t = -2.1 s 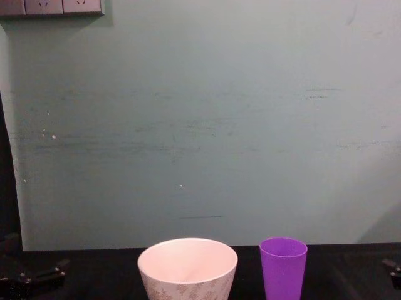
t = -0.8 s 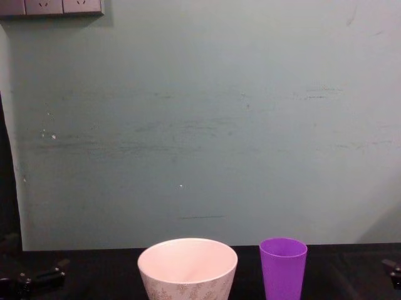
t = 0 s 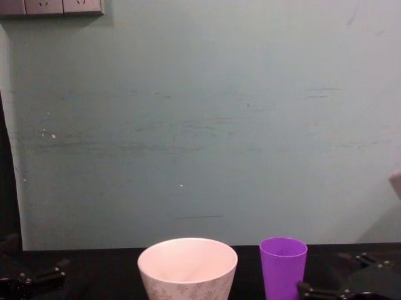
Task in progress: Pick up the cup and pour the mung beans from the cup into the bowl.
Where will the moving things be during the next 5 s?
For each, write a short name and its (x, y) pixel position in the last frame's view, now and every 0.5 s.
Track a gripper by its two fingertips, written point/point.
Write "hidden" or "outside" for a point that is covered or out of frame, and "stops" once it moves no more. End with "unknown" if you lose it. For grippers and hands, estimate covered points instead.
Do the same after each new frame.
purple plastic cup: (283, 274) (283, 274) (283, 274) (283, 270) (283, 253) (282, 236) (279, 212) stops
right gripper: (300, 288)/(341, 258) (273, 280)/(313, 257) (259, 272)/(299, 252) (255, 267)/(293, 248) (255, 250)/(293, 232) (256, 232)/(293, 217) (252, 209)/(289, 194) stops

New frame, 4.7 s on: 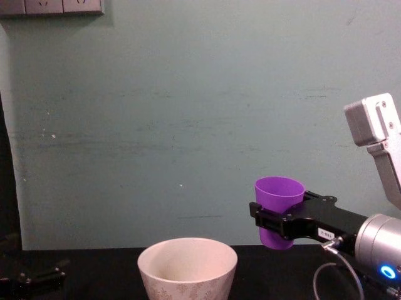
purple plastic cup: (278, 211) (278, 211) (278, 211) (278, 211) (278, 211) (277, 210) (271, 201) (257, 195) (241, 196) (227, 201) (216, 207)
right gripper: (252, 208)/(289, 193) (252, 208)/(289, 193) (252, 208)/(289, 193) (252, 208)/(289, 193) (252, 208)/(289, 193) (251, 207)/(288, 192) (246, 202)/(281, 182) (233, 203)/(261, 173) (222, 213)/(240, 172) (215, 226)/(222, 177) (206, 230)/(209, 180)

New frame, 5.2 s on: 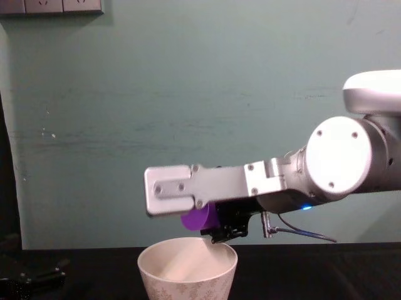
purple plastic cup: (212, 209) (206, 214) (203, 216) (201, 216) (199, 220) (197, 225) (195, 229) (208, 216) (226, 205) (263, 207) (289, 221)
right gripper: (202, 232)/(204, 181) (202, 238)/(192, 194) (203, 239)/(189, 196) (207, 238)/(186, 200) (208, 238)/(179, 207) (210, 238)/(172, 214) (212, 238)/(165, 221) (217, 231)/(182, 203) (225, 225)/(206, 188) (247, 223)/(254, 186) (263, 227)/(292, 199)

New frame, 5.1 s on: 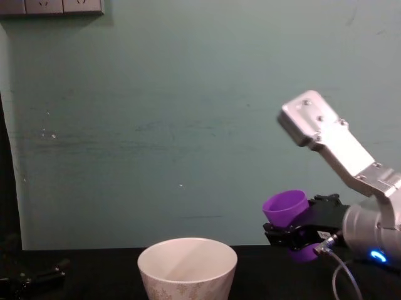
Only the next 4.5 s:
purple plastic cup: (294, 225) (289, 236) (284, 248) (280, 258) (281, 263) (281, 268) stops
right gripper: (266, 227)/(299, 202) (263, 239)/(296, 216) (260, 250)/(292, 229) (260, 255)/(294, 236) (275, 232)/(314, 213) (290, 209)/(334, 191) (310, 209)/(359, 193) (328, 228)/(379, 213) stops

